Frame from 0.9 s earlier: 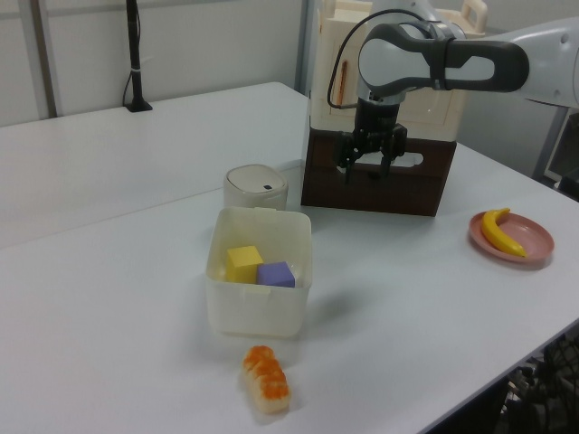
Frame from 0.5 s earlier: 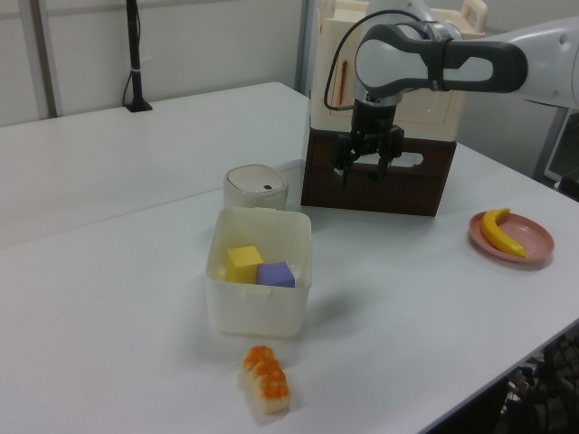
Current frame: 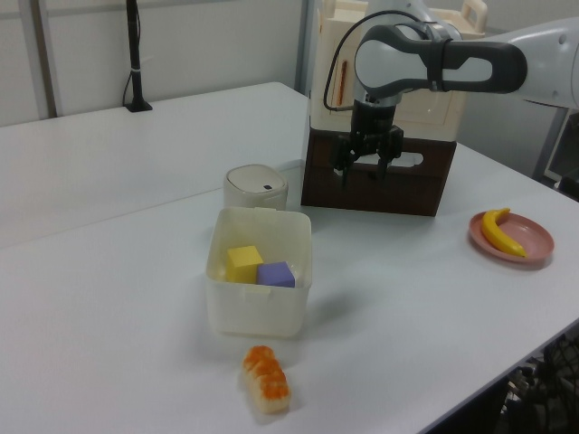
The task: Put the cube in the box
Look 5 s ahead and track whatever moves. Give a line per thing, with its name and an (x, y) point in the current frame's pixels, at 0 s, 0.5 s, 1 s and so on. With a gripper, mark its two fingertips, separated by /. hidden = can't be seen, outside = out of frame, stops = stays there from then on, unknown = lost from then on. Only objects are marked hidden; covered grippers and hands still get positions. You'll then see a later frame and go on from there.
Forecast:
gripper: (379, 178)/(342, 185) (379, 179)/(342, 186) (379, 180)/(342, 187) (378, 180)/(342, 188) (378, 179)/(342, 187) (378, 182)/(341, 189) (383, 188)/(349, 197) (388, 220)/(363, 234) (376, 253)/(355, 268) (368, 253)/(358, 260) (347, 194)/(333, 200)

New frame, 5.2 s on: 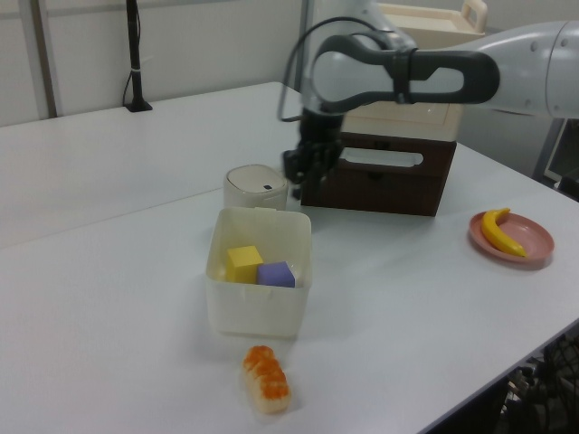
gripper: (315, 192)/(299, 198) (270, 239)/(250, 247) (285, 231)/(249, 247) (353, 191)/(319, 201) (376, 227)/(344, 238) (364, 248)/(337, 258) (363, 231)/(349, 236) (317, 202)/(300, 206) (284, 238)/(257, 245) (328, 205)/(288, 213) (391, 180)/(353, 187)

